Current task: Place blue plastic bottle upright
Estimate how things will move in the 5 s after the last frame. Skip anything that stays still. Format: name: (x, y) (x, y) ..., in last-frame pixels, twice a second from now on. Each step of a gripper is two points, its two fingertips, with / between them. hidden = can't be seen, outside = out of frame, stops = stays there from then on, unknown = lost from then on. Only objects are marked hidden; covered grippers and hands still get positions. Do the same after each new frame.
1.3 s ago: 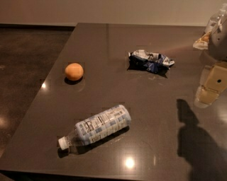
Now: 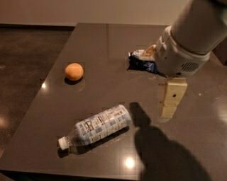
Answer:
plastic bottle with blue label: (98, 127) (98, 127) (98, 127) (98, 127) (98, 127) (103, 119) (108, 110) (114, 99) (120, 82) (119, 78) (118, 74)
robot gripper: (163, 121)/(140, 57) (142, 137)/(113, 75) (126, 149)/(94, 87) (110, 154)/(81, 99) (97, 153)/(79, 113) (99, 140)/(85, 105) (101, 127)/(90, 96) (105, 112)/(97, 86) (110, 90)/(109, 66) (110, 84)/(111, 63) (110, 78)/(113, 60)

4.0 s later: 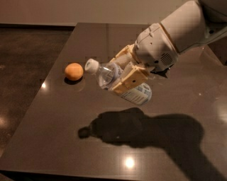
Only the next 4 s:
plastic bottle with blue label: (120, 82) (119, 78) (118, 74) (118, 72) (118, 76) (119, 79) (119, 81) (120, 83) (121, 83)
robot gripper: (110, 90)/(109, 66) (110, 84)/(111, 63) (110, 78)/(113, 60) (110, 75)/(114, 59) (111, 79)/(115, 62) (112, 83)/(116, 65) (112, 84)/(116, 67) (114, 90)/(118, 65) (119, 104)/(125, 57)

